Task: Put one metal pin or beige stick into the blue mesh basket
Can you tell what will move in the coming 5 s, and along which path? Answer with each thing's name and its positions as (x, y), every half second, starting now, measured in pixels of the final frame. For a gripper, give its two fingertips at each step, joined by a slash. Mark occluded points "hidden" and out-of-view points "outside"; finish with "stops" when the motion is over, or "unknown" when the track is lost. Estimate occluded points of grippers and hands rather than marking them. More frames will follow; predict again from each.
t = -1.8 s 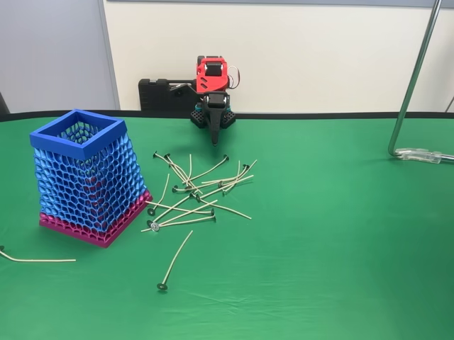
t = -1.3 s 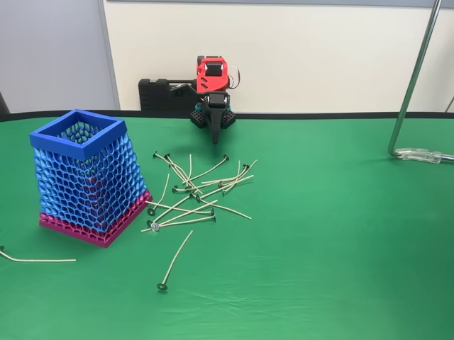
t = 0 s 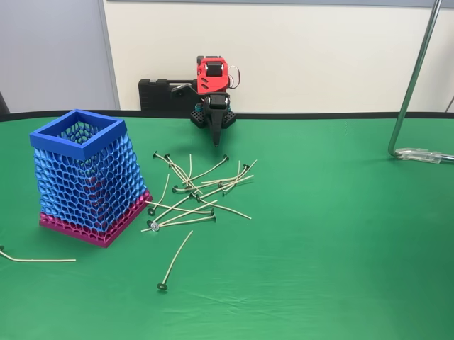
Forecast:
gripper: (217, 147)/(217, 147) (221, 135)/(221, 135) (226, 133)/(226, 133) (228, 136)/(228, 136) (225, 140)/(224, 141) (225, 145)/(221, 149) (225, 149)/(221, 153) (227, 152)/(223, 156) (226, 155)/(223, 159) stops

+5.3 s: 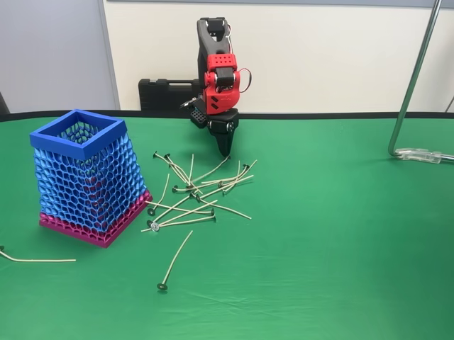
beige wick with metal base: (210, 172) (210, 171) (209, 169) (208, 156) (208, 131) (181, 80) (124, 33) (86, 40) (66, 61) (50, 73) (48, 77)
gripper: (226, 157)/(225, 157) (226, 157)/(226, 158) (225, 155)/(225, 155) (226, 145)/(226, 145) (222, 126)/(222, 126) (195, 91)/(195, 91) (145, 61)/(145, 61) (108, 66)/(108, 66) (90, 91)/(89, 91) (73, 100)/(73, 100) (75, 108)/(75, 108)

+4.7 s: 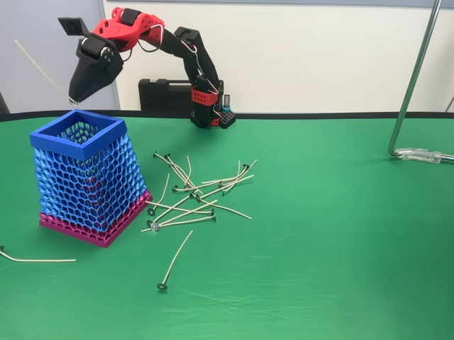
beige wick with metal base: (45, 74) (51, 79) (54, 241) (61, 271) (65, 290) stops
gripper: (71, 103)/(71, 102) (76, 109)/(75, 108) (72, 105)/(62, 89) (112, 87)/(112, 87) (181, 102)/(181, 102) (206, 125)/(206, 125) (208, 138)/(208, 138) (209, 146)/(209, 146) stops

